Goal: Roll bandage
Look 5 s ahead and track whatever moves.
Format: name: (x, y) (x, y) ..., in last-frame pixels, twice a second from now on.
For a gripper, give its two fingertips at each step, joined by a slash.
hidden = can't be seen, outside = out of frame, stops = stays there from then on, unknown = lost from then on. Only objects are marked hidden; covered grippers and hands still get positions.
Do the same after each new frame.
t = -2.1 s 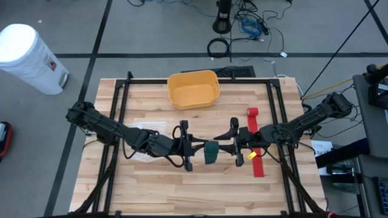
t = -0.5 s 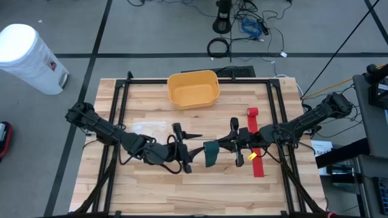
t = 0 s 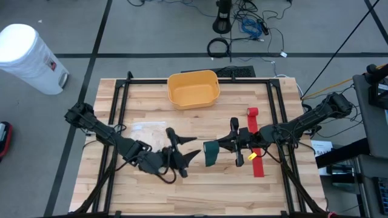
robot's left gripper: (197, 139)/(200, 151) (201, 167)/(200, 174) (207, 166)/(204, 165) (209, 162)/(204, 159) (208, 158)/(202, 154) (213, 158)/(208, 155) (212, 162)/(211, 162) (213, 166)/(212, 166) (214, 169)/(214, 169) (215, 155)/(215, 155) (213, 149)/(213, 149)

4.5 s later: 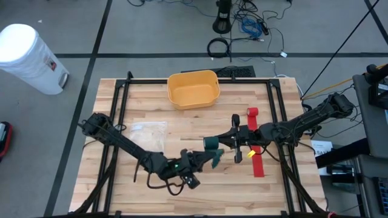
green bandage roll: (213, 149) (214, 150) (214, 151) (214, 151) (214, 152) (215, 153) (217, 154) (219, 156) (219, 155) (218, 153) (218, 151)
robot's left gripper: (215, 155)/(215, 155) (213, 149)/(213, 149) (212, 144)/(212, 144) (211, 139)/(211, 139) (212, 140)/(212, 140) (211, 141)/(212, 141) (209, 139)/(210, 142) (197, 148)/(200, 153) (205, 166)/(205, 169) (214, 169)/(214, 172) (216, 168)/(215, 170)
robot's right gripper: (214, 138)/(214, 138) (214, 142)/(214, 142) (214, 145)/(214, 145) (214, 148)/(214, 147) (215, 150)/(215, 149) (216, 150)/(216, 149) (219, 152)/(219, 151) (221, 151)/(221, 150) (220, 147)/(220, 147) stops

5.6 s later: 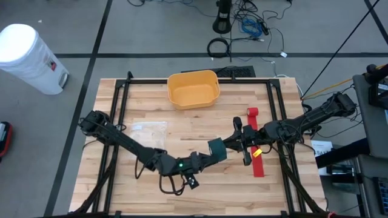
green bandage roll: (217, 149) (217, 148) (218, 148) (218, 148) (216, 147) (216, 146) (217, 149) (219, 154) (226, 152) stops
robot's left gripper: (219, 160)/(218, 162) (219, 161)/(218, 162) (219, 160)/(218, 160) (218, 157)/(218, 158) (213, 139)/(213, 139) (210, 131)/(210, 131) (211, 129)/(211, 130) (210, 127)/(212, 131) (204, 134)/(207, 140) (204, 140)/(210, 151) (209, 148)/(214, 162)
robot's right gripper: (219, 144)/(219, 144) (219, 144)/(219, 143) (219, 144)/(219, 143) (219, 144)/(219, 143) (219, 147)/(219, 146) (219, 147)/(219, 146) (220, 149)/(220, 149) (222, 149)/(221, 148) (227, 147)/(226, 146) stops

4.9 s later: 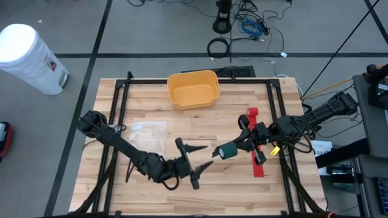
green bandage roll: (227, 151) (227, 151) (226, 148) (224, 147) (222, 147) (221, 144) (220, 143) (218, 144) (219, 147) stops
robot's left gripper: (208, 148)/(214, 162) (208, 141)/(214, 154) (211, 141)/(215, 151) (213, 141)/(215, 145) (211, 133)/(211, 134) (208, 123)/(208, 124) (209, 120)/(209, 120) (208, 119)/(208, 119) (210, 123)/(210, 123) (211, 133)/(211, 133) (211, 140)/(211, 140)
robot's right gripper: (229, 146)/(228, 145) (228, 145)/(228, 145) (227, 142)/(227, 142) (227, 142)/(227, 142) (224, 144)/(224, 144) (224, 144)/(224, 144) (224, 145)/(223, 145) (220, 148)/(220, 147) (223, 150)/(222, 150) (221, 147)/(221, 146) (221, 145)/(221, 144)

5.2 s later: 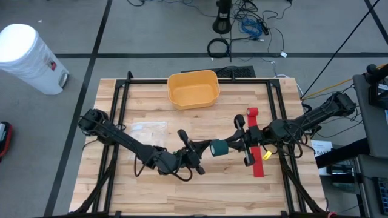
robot's left gripper: (211, 142)/(211, 142) (212, 147)/(212, 147) (212, 149)/(212, 149) (213, 154)/(213, 154) (214, 156)/(214, 156) (208, 159)/(209, 166) (205, 169)/(203, 168) (209, 153)/(205, 151) (209, 161)/(205, 157) (210, 156)/(206, 153) (211, 157)/(207, 154)

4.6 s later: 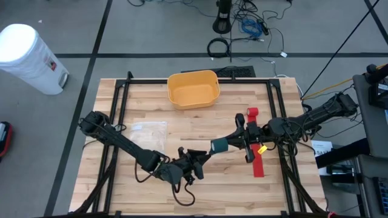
robot's left gripper: (210, 156)/(207, 152) (212, 157)/(208, 154) (214, 156)/(210, 152) (213, 153)/(212, 152) (214, 159)/(214, 159) (217, 167)/(217, 167) (218, 166)/(218, 166) (218, 150)/(218, 150) (217, 145)/(217, 145) (216, 141)/(216, 141) (215, 140)/(215, 141)

